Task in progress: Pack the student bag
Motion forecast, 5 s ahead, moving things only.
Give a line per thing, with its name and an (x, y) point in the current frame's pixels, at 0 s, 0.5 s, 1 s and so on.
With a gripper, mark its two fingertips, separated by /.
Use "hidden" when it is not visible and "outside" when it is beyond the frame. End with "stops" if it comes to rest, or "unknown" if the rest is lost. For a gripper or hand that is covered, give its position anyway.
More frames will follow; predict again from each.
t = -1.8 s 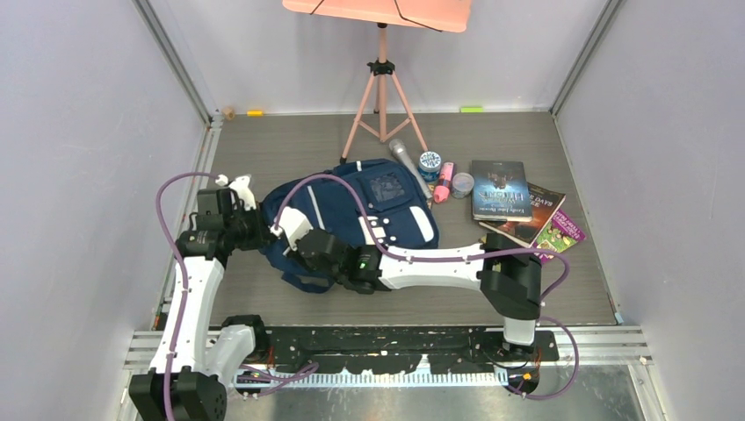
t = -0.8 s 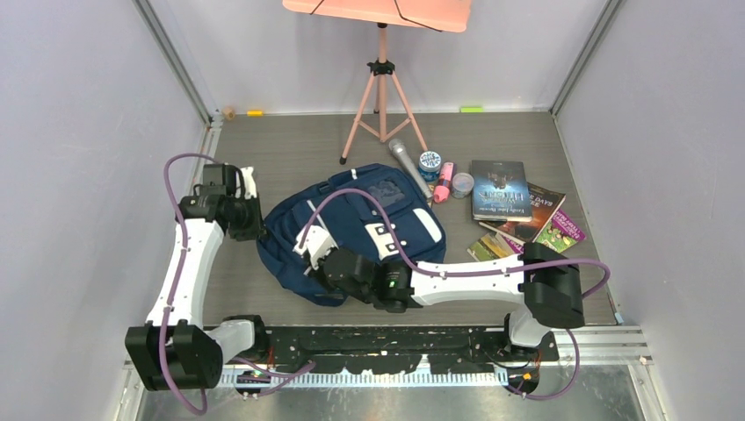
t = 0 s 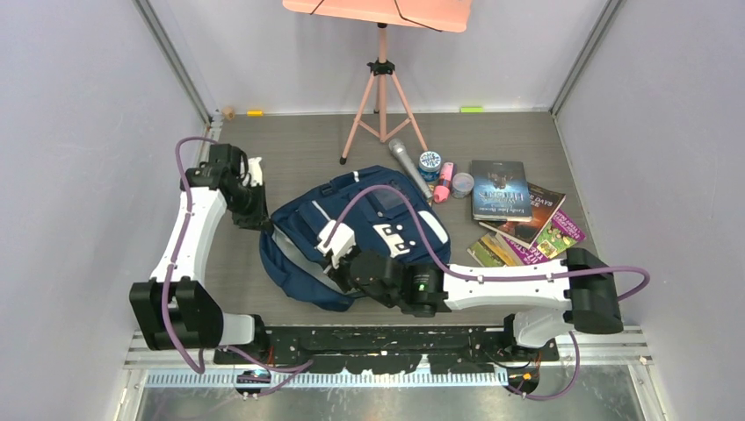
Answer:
navy blue backpack: (355, 236) (353, 238) (349, 238) (349, 239) (349, 239) (361, 240) (367, 244) (377, 249) (380, 249) (385, 249) (387, 250)
robot's left gripper: (267, 228)/(268, 228) (271, 220)/(272, 220) (271, 217)/(272, 217) (272, 216)/(272, 216) (270, 216)/(271, 216) (279, 225)/(280, 225) (284, 229)/(286, 228) (271, 230)/(279, 227) (283, 242)/(295, 233) (294, 249)/(303, 234) (299, 256)/(305, 238)
robot's right gripper: (321, 262)/(322, 262) (316, 274)/(325, 262) (283, 257)/(306, 236) (273, 240)/(293, 226) (281, 228)/(281, 228) (302, 230)/(302, 229) (310, 238)/(310, 238) (320, 254)/(320, 253) (325, 250)/(325, 250) (330, 255)/(330, 255) (330, 265)/(330, 265)

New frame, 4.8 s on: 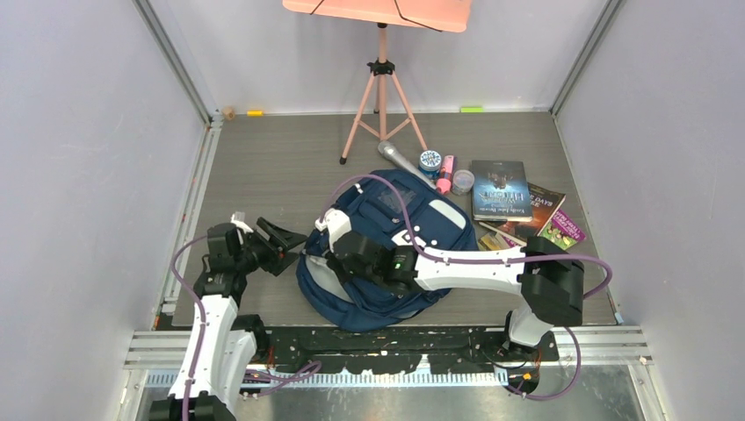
navy blue backpack: (387, 250) (388, 251) (389, 251) (389, 252) (390, 253) (390, 254) (387, 255) (380, 258) (375, 259) (374, 257) (373, 248)
robot's left gripper: (297, 253)/(305, 236) (299, 257)/(303, 242) (300, 255)/(302, 244) (301, 250)/(302, 246) (301, 250)/(302, 247) (301, 244)/(302, 242) (301, 231)/(302, 228) (309, 215)/(310, 213) (318, 201)/(318, 200) (321, 197)/(322, 195) (290, 194)/(306, 181)
robot's right gripper: (331, 261)/(331, 261) (329, 267)/(330, 267) (325, 275)/(326, 275) (324, 279)/(325, 279) (325, 278)/(325, 278) (325, 284)/(325, 284) (321, 282)/(321, 282) (312, 278)/(313, 277) (309, 267)/(309, 267) (316, 258)/(316, 257) (350, 197)/(350, 197)

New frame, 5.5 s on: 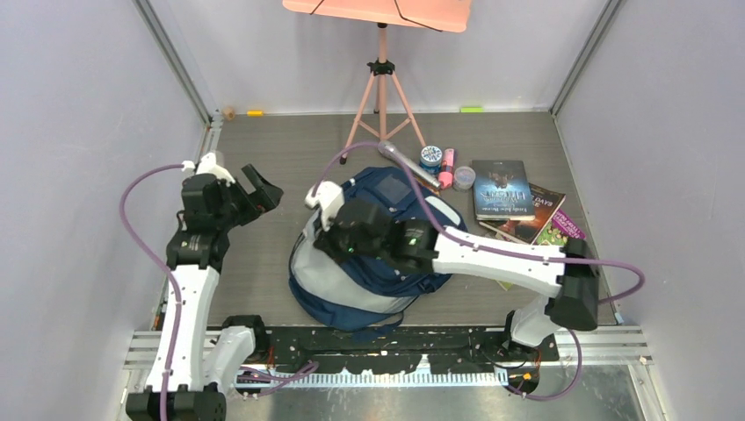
navy blue backpack: (375, 249) (362, 263) (353, 273) (340, 270) (313, 256) (296, 237) stops
robot's left gripper: (252, 204)/(280, 190) (248, 202)/(277, 189) (259, 207)/(288, 199) (261, 212)/(290, 205) (261, 211)/(290, 206) (264, 213)/(292, 207) (264, 213)/(292, 208) (263, 214)/(292, 210) (264, 215)/(293, 211) (264, 215)/(293, 211) (289, 218)/(315, 216)
robot's right gripper: (315, 244)/(316, 244) (286, 290)/(301, 263) (407, 219)/(439, 221) (412, 259)/(436, 266) (364, 213)/(365, 213) (337, 173)/(362, 166) (429, 185)/(461, 173) (467, 213)/(491, 198) (484, 212)/(493, 204) (488, 203)/(492, 199) (484, 197)/(490, 194)

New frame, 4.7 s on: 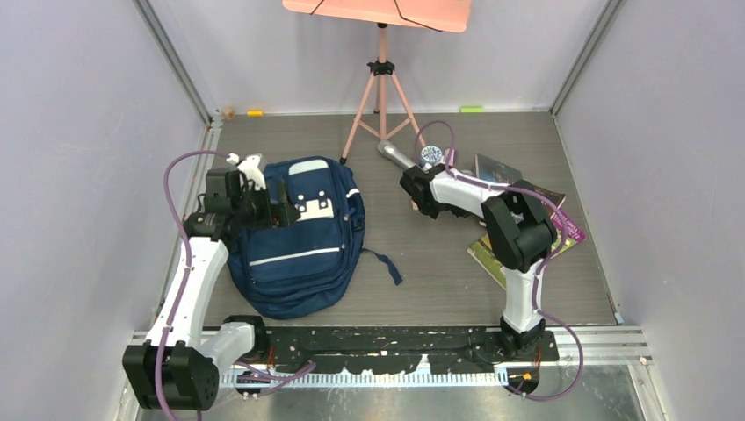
navy blue backpack: (296, 237) (295, 237) (293, 237) (290, 238) (277, 243) stops
dark blue book: (498, 187) (494, 180) hidden (354, 222) (351, 229) (340, 212) (335, 201) (337, 214) (337, 212) stops
robot's left gripper: (271, 216)/(299, 213) (314, 218)/(338, 214) (335, 210)/(351, 197) (332, 224)/(346, 206) (341, 223)/(342, 219) (327, 204)/(330, 200) (326, 194)/(328, 193) (328, 207)/(329, 209) (328, 208)/(328, 210) (326, 200)/(327, 203) (325, 199)/(326, 201)
robot's right gripper: (488, 204)/(492, 200) (473, 195)/(480, 192) (396, 214)/(403, 209) (354, 238)/(360, 233) (344, 252)/(348, 245) (336, 258)/(359, 229) (375, 206)/(403, 198) (369, 213)/(386, 207) (368, 212)/(385, 205) (376, 213)/(386, 200) (346, 236)/(347, 233)

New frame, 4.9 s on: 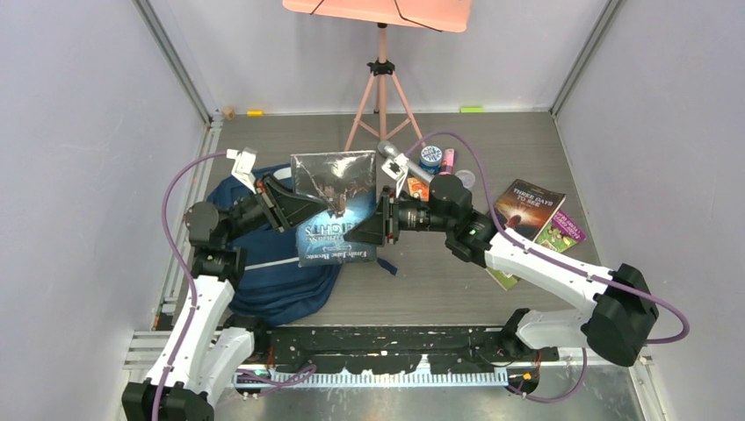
navy blue backpack: (277, 243) (277, 243) (277, 243) (275, 233) (273, 218) (274, 208) (275, 199) (275, 199) (271, 196) stops
dark blue book: (335, 208) (373, 192) (424, 202) (432, 202) (437, 203) (439, 205) (441, 207) stops
robot's left gripper: (325, 199)/(326, 201) (309, 199)/(323, 200) (301, 249)/(326, 248) (317, 255)/(318, 256) (319, 214)/(321, 214) (313, 187)/(337, 188) (303, 238)/(324, 242) (316, 229)/(335, 234) (316, 229)/(333, 236) (316, 222)/(332, 227) (315, 213)/(332, 218)
robot's right gripper: (346, 235)/(349, 230) (379, 215)/(385, 214) (426, 218)/(435, 218) (433, 219)/(441, 218) (438, 221)/(446, 220) (441, 221)/(450, 221) (440, 224)/(449, 224) stops

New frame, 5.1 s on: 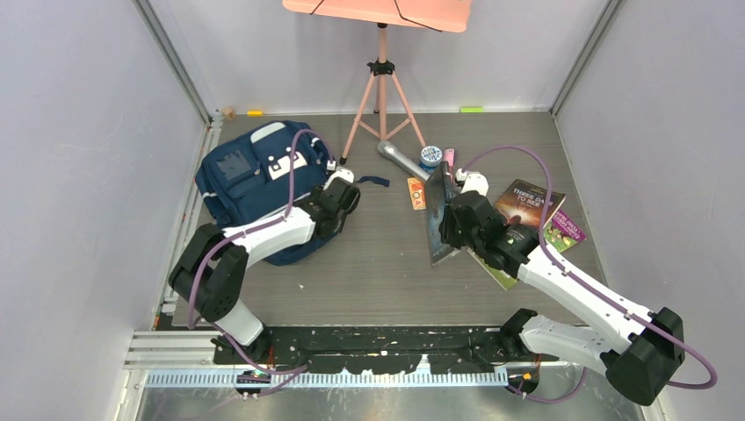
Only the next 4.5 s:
navy blue backpack: (269, 192) (269, 192) (275, 194) (285, 202) (289, 210) (294, 212) stops
dark blue book: (443, 212) (443, 212) (441, 212) (415, 221) (363, 237) (335, 234) (331, 212) (325, 203) (325, 207) (326, 210)
robot's left gripper: (314, 214)/(331, 219) (310, 216)/(327, 220) (316, 215)/(317, 215) (317, 179)/(318, 179) (323, 190)/(324, 191) (331, 195)/(332, 196) (331, 191)/(332, 191) stops
robot's right gripper: (441, 228)/(450, 228) (441, 228)/(450, 228) (443, 228)/(452, 228) (426, 230)/(434, 230) (358, 252)/(365, 252) (338, 241)/(344, 243) (332, 214)/(339, 216) (321, 202)/(327, 205) (330, 205)/(348, 209) (338, 212)/(361, 211)

